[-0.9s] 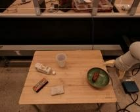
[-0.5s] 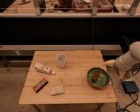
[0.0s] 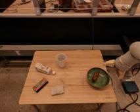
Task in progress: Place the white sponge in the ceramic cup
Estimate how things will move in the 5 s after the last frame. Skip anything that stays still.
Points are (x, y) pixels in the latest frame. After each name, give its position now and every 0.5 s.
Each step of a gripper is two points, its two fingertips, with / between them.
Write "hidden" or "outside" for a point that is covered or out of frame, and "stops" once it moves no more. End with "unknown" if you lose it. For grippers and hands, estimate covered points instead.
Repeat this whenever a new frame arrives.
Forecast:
robot's right gripper: (118, 77)/(103, 66) (118, 77)/(103, 66) (118, 77)/(103, 66) (117, 77)/(103, 66) (113, 77)/(99, 66) (93, 81)/(78, 71) (90, 82)/(75, 72) (81, 85)/(68, 73) (78, 85)/(66, 73) (74, 88)/(64, 74) (69, 88)/(61, 74)

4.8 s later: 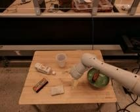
white sponge: (58, 90) (58, 90) (58, 90) (58, 90) (58, 90) (63, 84) (75, 72) (75, 65) (67, 60) (62, 58) (62, 57)
robot's right gripper: (71, 88)/(63, 74) (68, 89)/(59, 76) (65, 92)/(58, 80) (63, 95)/(56, 83) (60, 92)/(57, 87) (63, 82)/(63, 81) (78, 71)/(78, 70) (76, 63)/(76, 62) (68, 59)/(68, 58) (65, 57)/(65, 56) (65, 57)/(64, 56)

